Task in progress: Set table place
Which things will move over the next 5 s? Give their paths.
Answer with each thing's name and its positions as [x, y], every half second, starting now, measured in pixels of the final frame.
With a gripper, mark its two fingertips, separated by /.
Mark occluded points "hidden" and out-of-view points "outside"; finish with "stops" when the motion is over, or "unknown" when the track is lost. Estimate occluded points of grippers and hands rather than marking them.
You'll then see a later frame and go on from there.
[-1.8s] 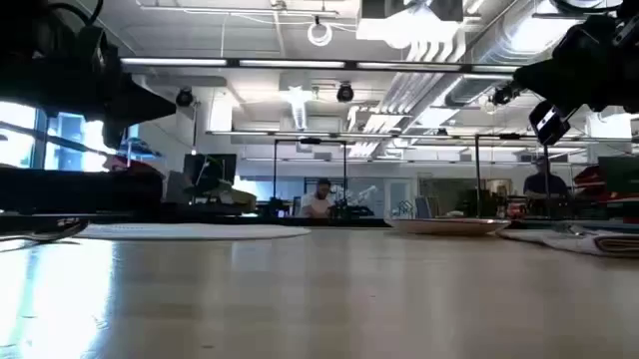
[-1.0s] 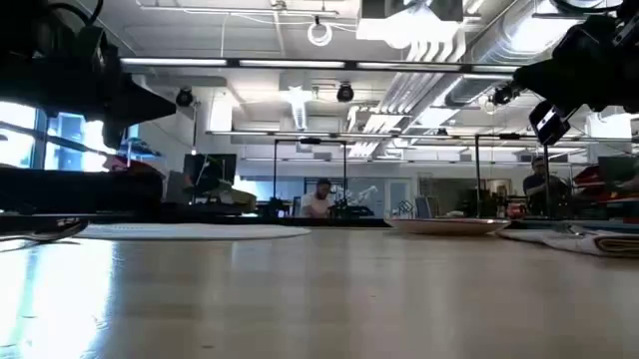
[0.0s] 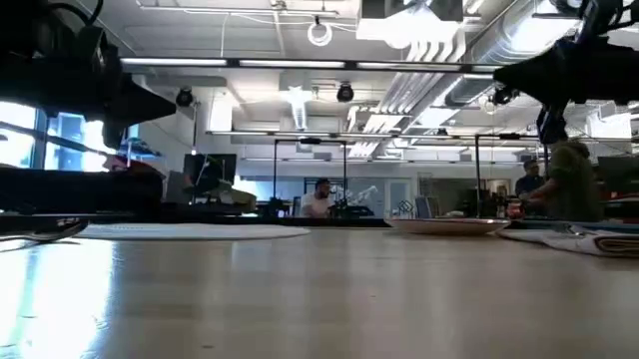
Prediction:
silver fork: [585, 231] [585, 231] [585, 231] [585, 231] [585, 231] [585, 231] [585, 229] [585, 228] [584, 220] [583, 214] [584, 233]
right gripper: [493, 73]/[493, 78] [508, 12]/[512, 14] [502, 20]/[507, 21] [491, 45]/[495, 45] [508, 94]/[513, 94] [550, 157]/[556, 157] [565, 188]/[572, 188] [580, 219]/[588, 219] [587, 226]/[595, 225] [586, 222]/[597, 221] [577, 234]/[604, 234]

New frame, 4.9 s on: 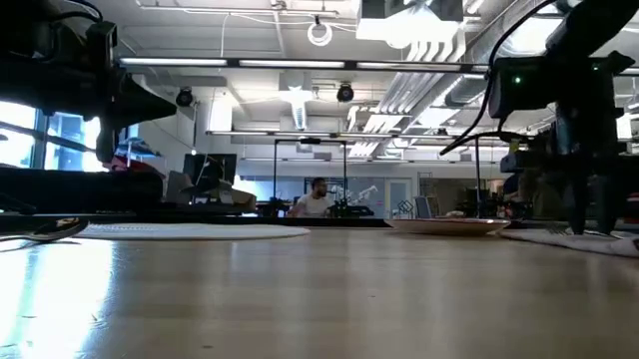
silver fork: [584, 233] [584, 233] [586, 233] [580, 222] [514, 168] [414, 115] [314, 61] [270, 36] [267, 36] [267, 40] [187, 72]
left gripper: [178, 107]/[178, 111] [178, 107]/[178, 111] [178, 107]/[178, 111] [178, 107]/[178, 111] [185, 102]/[184, 107] [222, 78]/[215, 87] [258, 54]/[247, 67] [282, 45]/[271, 58] [283, 48]/[277, 57] [276, 53]/[275, 57] [193, 78]/[192, 82]
right gripper: [577, 234]/[605, 234] [576, 234]/[598, 234] [576, 235]/[593, 235] [568, 225]/[575, 225] [487, 172]/[494, 173] [397, 116]/[403, 118] [307, 59]/[311, 62] [266, 32]/[270, 35] [263, 29]/[267, 33] [262, 31]/[267, 36] [303, 30]/[308, 33]

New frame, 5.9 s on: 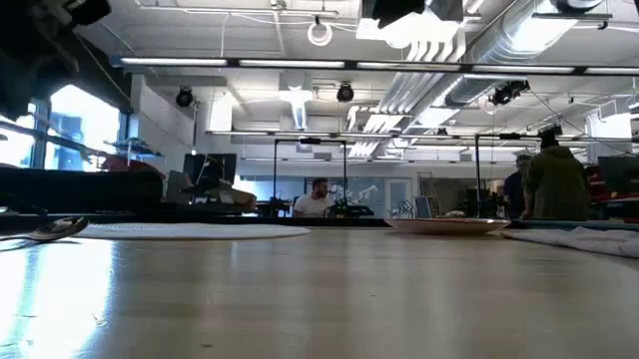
silver fork: [45, 130] [38, 167] [31, 204] [25, 233] stops
left gripper: [45, 125]/[43, 129] [30, 151]/[28, 157] [14, 178]/[12, 185] [19, 190]/[16, 199] [103, 144]/[96, 154] [187, 97]/[176, 110] [233, 85]/[220, 99] [253, 95]/[242, 110] [273, 106]/[263, 121] [281, 111]/[273, 126] [280, 109]/[272, 125]
right gripper: [377, 28]/[381, 27] [371, 24]/[378, 26] [365, 19]/[374, 25] [371, 26]/[383, 34] [431, 79]/[441, 83] [491, 132]/[498, 133] [538, 167]/[545, 166] [577, 190]/[584, 189] [616, 214]/[623, 212] [633, 225]/[637, 222] [637, 214]/[637, 209]

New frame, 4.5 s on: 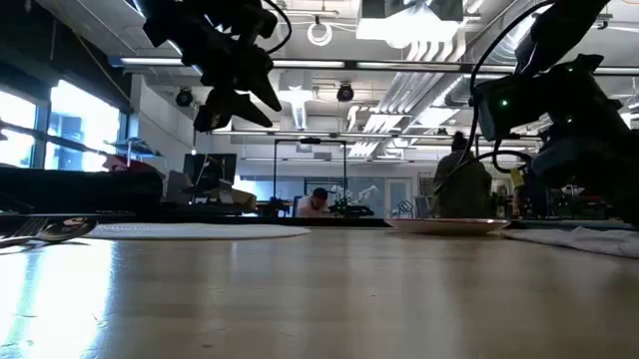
pink cloth napkin: [581, 241] [581, 241] [581, 241] [515, 214] [449, 188] [397, 181] [367, 205] [337, 229] [318, 239] [301, 237] [282, 192]
left gripper: [281, 111]/[273, 126] [280, 109]/[272, 125] [270, 109]/[264, 126] [256, 80]/[254, 101] [243, 52]/[244, 77] [236, 53]/[237, 78] [239, 99]/[237, 116] [242, 145]/[236, 154] [217, 214]/[191, 217] [196, 219]/[184, 221] [245, 109]/[239, 113]
right gripper: [633, 225]/[637, 222] [637, 214]/[637, 209] [637, 224]/[637, 224] [550, 178]/[556, 178] [462, 132]/[472, 132] [408, 106]/[420, 106] [406, 111]/[416, 111] [405, 116]/[411, 115] [417, 85]/[422, 85] [426, 71]/[431, 71] [426, 68]/[431, 69]

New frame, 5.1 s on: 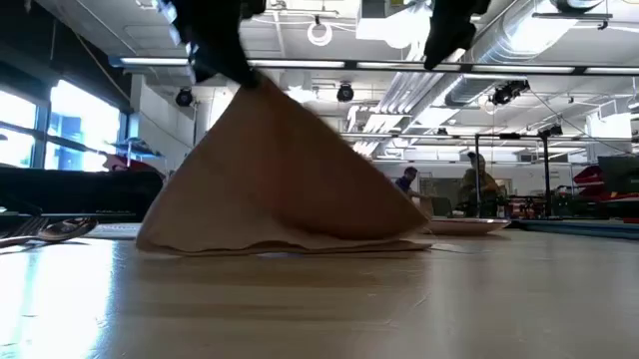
pink cloth napkin: [278, 182] [276, 151] [279, 154] [297, 152] [303, 155] [309, 157] [315, 159] [310, 160] [306, 166] [317, 172] [319, 186]
left gripper: [258, 83]/[253, 87] [277, 25]/[273, 30] [278, 19]/[275, 25] [276, 22]/[271, 27] [280, 24]/[276, 30] [285, 26]/[280, 33] [291, 26]/[286, 33] [301, 27]/[297, 33] [305, 28]/[299, 32] [292, 5]/[279, 5] [302, 51]/[285, 50]
right gripper: [425, 68]/[430, 69] [315, 18]/[320, 38] [294, 45]/[304, 54] [310, 59]/[317, 63] [318, 63]/[325, 66] [325, 67]/[332, 70] [333, 71]/[340, 74] [333, 54]/[340, 63] [325, 25]/[333, 42] [320, 16]/[327, 21] [367, 13]/[374, 21]

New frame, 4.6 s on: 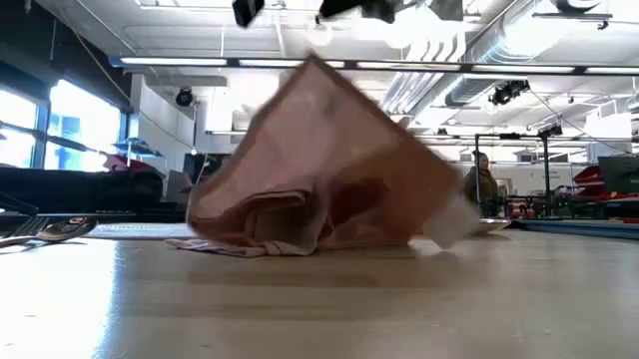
pink cloth napkin: [319, 174] [319, 189] [318, 204] [323, 196] [329, 181] [328, 161] [327, 141] [324, 123] [313, 116] [302, 110] [305, 112]
left gripper: [290, 0]/[275, 0] [305, 64]/[288, 62] [320, 128]/[302, 124] [321, 117]/[308, 116] [318, 94]/[312, 96] outside outside outside outside outside outside
right gripper: [319, 14]/[326, 17] [379, 12]/[386, 21] [439, 10]/[446, 26] [457, 15]/[463, 25] [458, 23]/[463, 27] [430, 34]/[440, 45] [402, 45]/[416, 63] [377, 57]/[393, 80] [361, 76]/[375, 96] [344, 94]/[356, 113] [287, 170]/[313, 181]

